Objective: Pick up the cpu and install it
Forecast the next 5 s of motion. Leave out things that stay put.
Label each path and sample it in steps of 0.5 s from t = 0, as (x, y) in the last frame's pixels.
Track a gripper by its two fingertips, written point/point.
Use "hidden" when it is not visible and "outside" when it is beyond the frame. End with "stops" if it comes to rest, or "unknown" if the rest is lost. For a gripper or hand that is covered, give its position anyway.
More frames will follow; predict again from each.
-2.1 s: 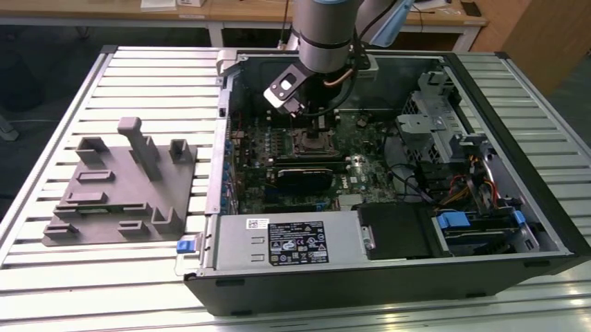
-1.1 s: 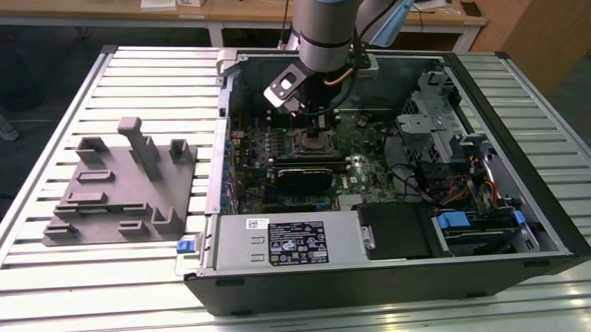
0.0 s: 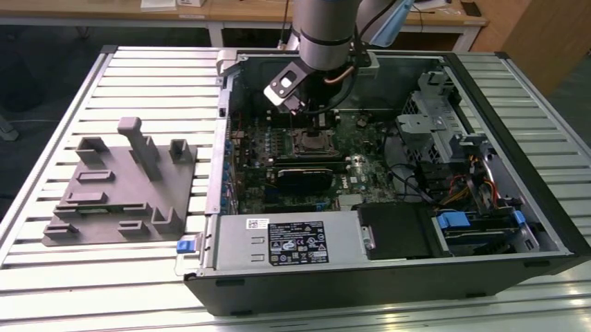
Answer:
gripper: (312, 139)/(312, 139) (312, 139)/(312, 139) (312, 138)/(312, 138) (312, 138)/(312, 137) (312, 137)/(312, 137) (312, 137)/(312, 137) (312, 136)/(312, 136) (313, 134)/(313, 134) (313, 131)/(313, 131) (314, 128)/(314, 128) (315, 125)/(315, 125)

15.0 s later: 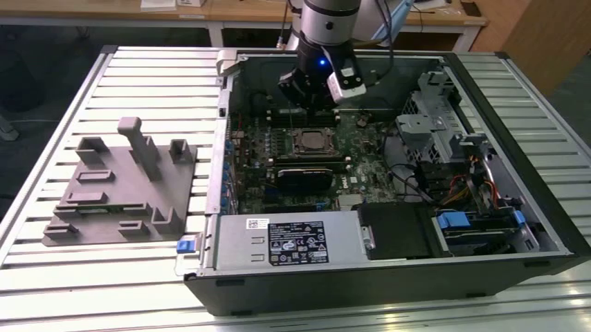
gripper: (309, 127)/(308, 127) (311, 126)/(310, 126) (312, 125)/(312, 125) (310, 125)/(310, 125) (302, 126)/(302, 126) (297, 126)/(297, 126) (292, 125)/(292, 125) (289, 123)/(288, 123) (284, 120)/(284, 120) (282, 117)/(281, 117) (282, 116)/(282, 116)

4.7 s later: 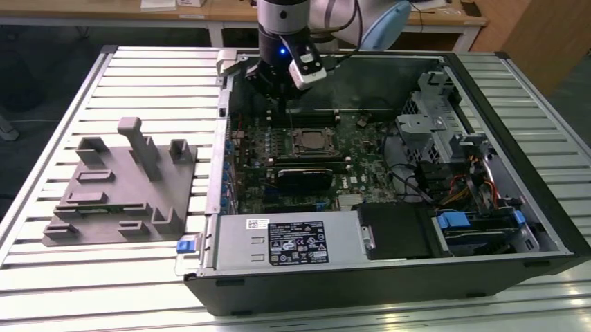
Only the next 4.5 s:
metal CPU socket lever: (291, 114) (291, 114) (291, 114) (291, 114) (294, 114) (305, 120) (309, 122) stops
gripper: (282, 116)/(281, 116) (283, 116)/(283, 116) (284, 116)/(284, 116) (286, 116)/(286, 116) (290, 116)/(290, 116) (298, 116)/(298, 116) (299, 113)/(299, 113) (301, 114)/(300, 114) (302, 117)/(302, 117) (304, 119)/(304, 119)

